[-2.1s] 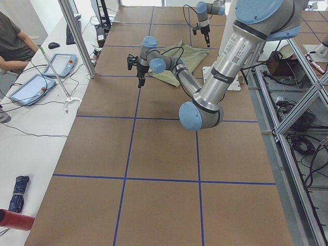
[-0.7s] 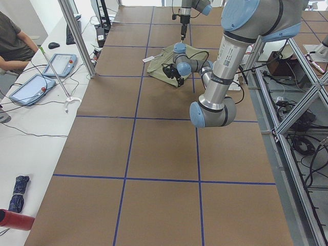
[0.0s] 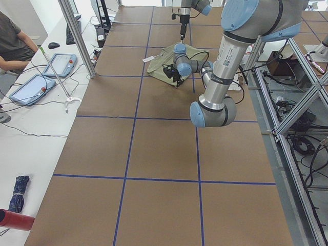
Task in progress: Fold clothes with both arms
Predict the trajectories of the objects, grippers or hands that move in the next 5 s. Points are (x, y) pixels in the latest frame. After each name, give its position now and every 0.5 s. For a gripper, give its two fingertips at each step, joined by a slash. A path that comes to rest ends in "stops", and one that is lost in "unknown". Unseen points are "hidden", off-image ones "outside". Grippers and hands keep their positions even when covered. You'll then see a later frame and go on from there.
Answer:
olive green shirt: (176, 63) (172, 66) (167, 69) (160, 71) (152, 74) (151, 75) stops
robot's left gripper: (178, 86)/(174, 82) (174, 83)/(174, 83) (158, 86)/(158, 85) (135, 89)/(135, 89) (120, 84)/(120, 84) (117, 82)/(116, 80) (114, 85)/(114, 75) (123, 86)/(123, 76) (144, 77)/(144, 67) (148, 77)/(148, 67) (150, 78)/(150, 68)
robot's right gripper: (182, 40)/(184, 38) (181, 40)/(183, 38) (179, 39)/(181, 37) (178, 39)/(180, 37) (176, 40)/(178, 39) (176, 40)/(178, 39) (172, 44)/(174, 42) (167, 52)/(168, 47) (167, 61)/(167, 54) (174, 65)/(172, 58) (177, 66)/(175, 59)

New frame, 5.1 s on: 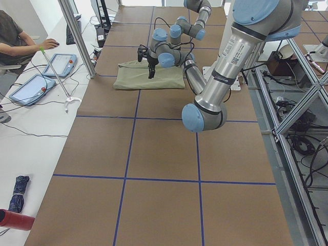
robot's right gripper: (178, 66)/(175, 59) (178, 66)/(175, 58) (177, 62)/(175, 55) (177, 60)/(174, 52) (171, 59)/(168, 51) (161, 63)/(159, 55) (159, 65)/(156, 57) (158, 62)/(155, 55) (156, 58)/(154, 51) (146, 62)/(144, 55) (139, 65)/(137, 58)

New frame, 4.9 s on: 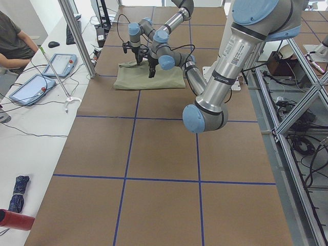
robot's left gripper: (150, 78)/(150, 67) (149, 77)/(149, 66) (149, 76)/(149, 65) (149, 75)/(149, 65) (149, 75)/(149, 64) (152, 74)/(152, 63) (173, 75)/(168, 65) (188, 82)/(181, 75) (187, 86)/(180, 79) (185, 88)/(178, 81) (183, 88)/(178, 83)
robot's right gripper: (139, 65)/(138, 58) (138, 66)/(136, 59) (136, 64)/(135, 57) (135, 60)/(133, 53) (132, 57)/(130, 51) (134, 57)/(133, 50) (153, 51)/(153, 47) (164, 47)/(164, 43) stops

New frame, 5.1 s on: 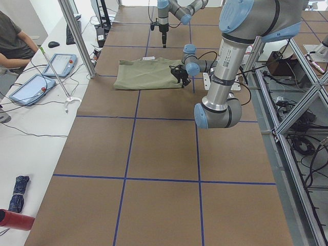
robot's left gripper: (183, 88)/(178, 83) (182, 86)/(181, 85) (183, 87)/(181, 85) (182, 83)/(182, 83) (183, 80)/(183, 80) (184, 79)/(183, 79) (184, 78)/(183, 78) (184, 78)/(183, 78) (184, 78)/(183, 78) (184, 78)/(184, 78) (186, 76)/(186, 75)
robot's right gripper: (165, 48)/(165, 43) (165, 48)/(165, 43) (165, 48)/(165, 44) (167, 51)/(168, 46) (174, 58)/(178, 53) (176, 63)/(182, 58) (176, 64)/(182, 59) (176, 65)/(182, 59) (178, 65)/(181, 62) (179, 65)/(180, 63) (181, 62)/(182, 61)

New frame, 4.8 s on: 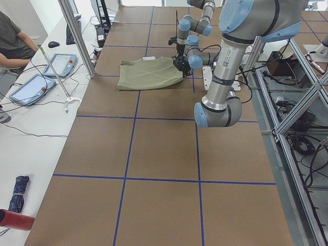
olive green shirt: (150, 74) (156, 74) (161, 75) (164, 76) (160, 77) (156, 77) (154, 76) stops
robot's left gripper: (184, 77)/(184, 77) (194, 73)/(194, 73) (201, 70)/(201, 70) (183, 69)/(183, 69) (167, 72)/(167, 71) (151, 77)/(151, 76) (132, 83)/(130, 79) (129, 87)/(127, 77) (125, 99)/(126, 88) (119, 134)/(127, 123) (124, 163)/(134, 148)
robot's right gripper: (179, 63)/(180, 63) (188, 59)/(188, 59) (194, 56)/(194, 55) (178, 55)/(179, 55) (161, 58)/(161, 58) (150, 63)/(151, 63) (141, 63)/(144, 61) (132, 52)/(138, 48) (132, 35)/(136, 31) (140, 16)/(141, 11) (152, 6)/(152, 1)

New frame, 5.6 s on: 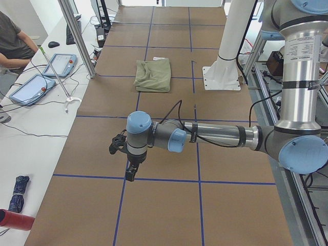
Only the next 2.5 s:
robot's left gripper: (133, 179)/(140, 163) (143, 180)/(149, 162) (144, 181)/(151, 164) (144, 181)/(150, 164) (146, 181)/(148, 163) (147, 181)/(148, 163)

